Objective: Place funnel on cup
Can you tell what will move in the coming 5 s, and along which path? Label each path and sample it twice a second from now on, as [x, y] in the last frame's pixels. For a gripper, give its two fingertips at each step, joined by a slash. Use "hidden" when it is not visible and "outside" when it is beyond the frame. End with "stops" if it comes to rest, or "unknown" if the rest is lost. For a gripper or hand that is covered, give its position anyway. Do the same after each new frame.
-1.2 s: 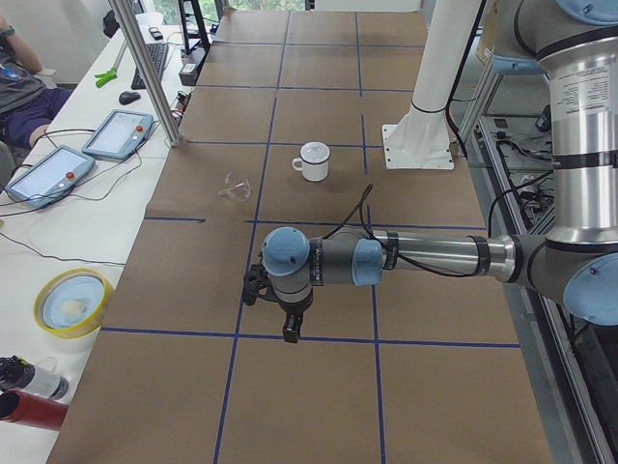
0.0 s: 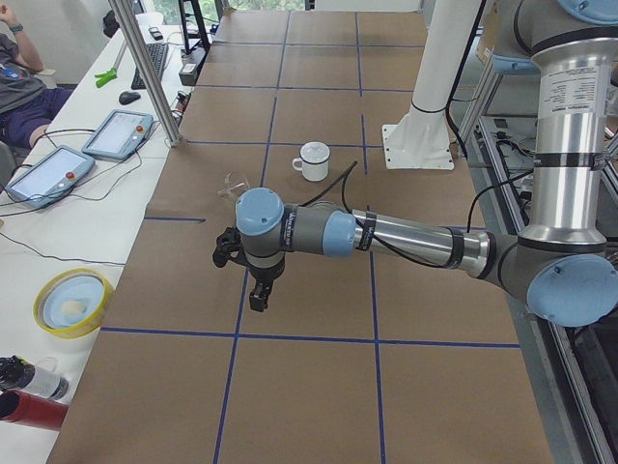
robot's left gripper: [264, 306]/[277, 274] [238, 285]/[254, 254] [235, 253]/[246, 225] [250, 193]/[252, 169] [282, 159]/[279, 139] [306, 152]/[300, 134] [314, 154]/[308, 138] stops

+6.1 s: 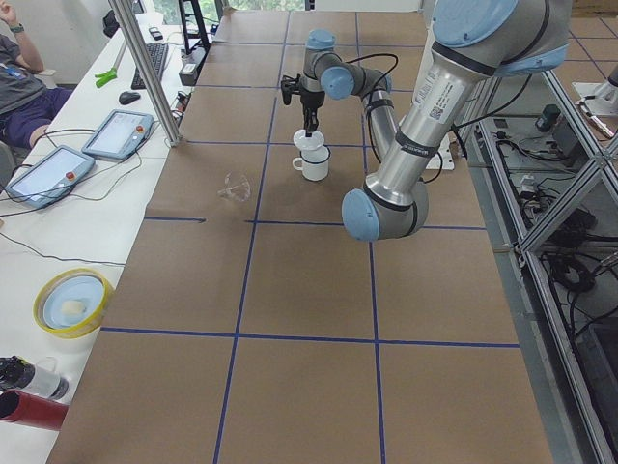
white round cup lid: [308, 139] [311, 158] [314, 177] [317, 196] stops
robot's left gripper: [307, 138]/[306, 131] [312, 159]/[312, 152] [310, 183]/[310, 176] [315, 196]/[315, 189] [318, 199]/[318, 192] [319, 199]/[319, 192] [319, 200]/[318, 193] [318, 203]/[317, 186] [299, 195]/[295, 175] [276, 168]/[262, 151] [251, 166]/[233, 152]

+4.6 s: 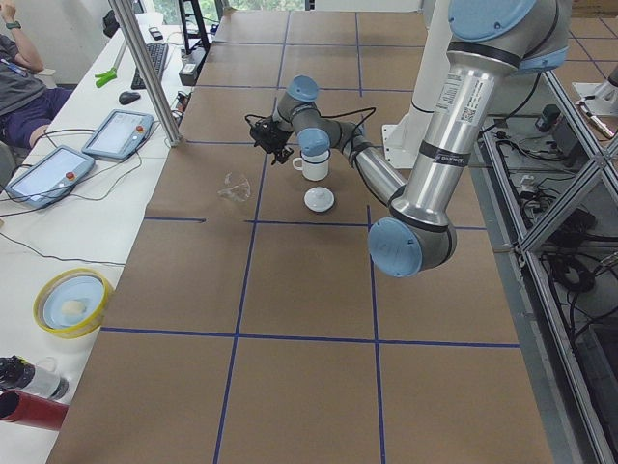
clear funnel: [236, 188] [236, 188] [236, 188] [234, 188] [232, 189] [234, 182] [244, 155] [260, 138] [280, 126] [297, 124] [309, 137]
robot's left gripper: [273, 165]/[257, 148] [247, 168]/[229, 154] [231, 184]/[214, 171] [230, 187]/[213, 175] [226, 184]/[219, 179] [223, 175]/[222, 175] [227, 145]/[226, 145] [257, 116]/[257, 115] [280, 101]/[279, 100] [288, 118]/[287, 118] [306, 131]/[306, 130]

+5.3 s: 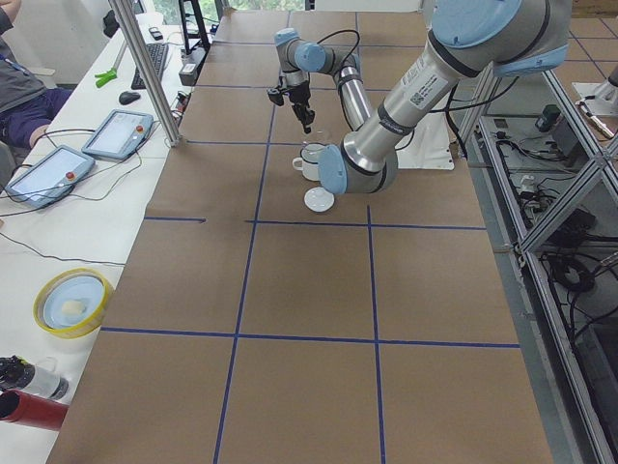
robot's left gripper: [309, 135]/[308, 135] [308, 138]/[307, 138] [305, 141]/[304, 141] [304, 142]/[304, 142] [310, 143]/[300, 133] [290, 151]/[287, 134] [251, 211]/[262, 189] [247, 321]/[259, 285] [277, 343]/[281, 304] [272, 345]/[275, 306] [274, 355]/[277, 316]

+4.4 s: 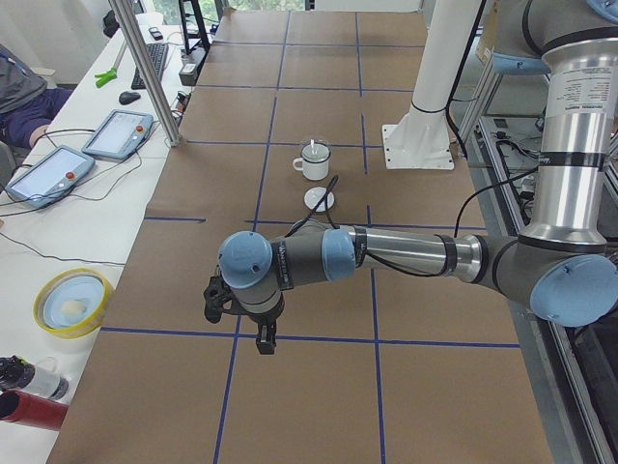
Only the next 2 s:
robot's left gripper: [272, 344]/[275, 305] [273, 353]/[276, 314] [275, 361]/[279, 322] stops

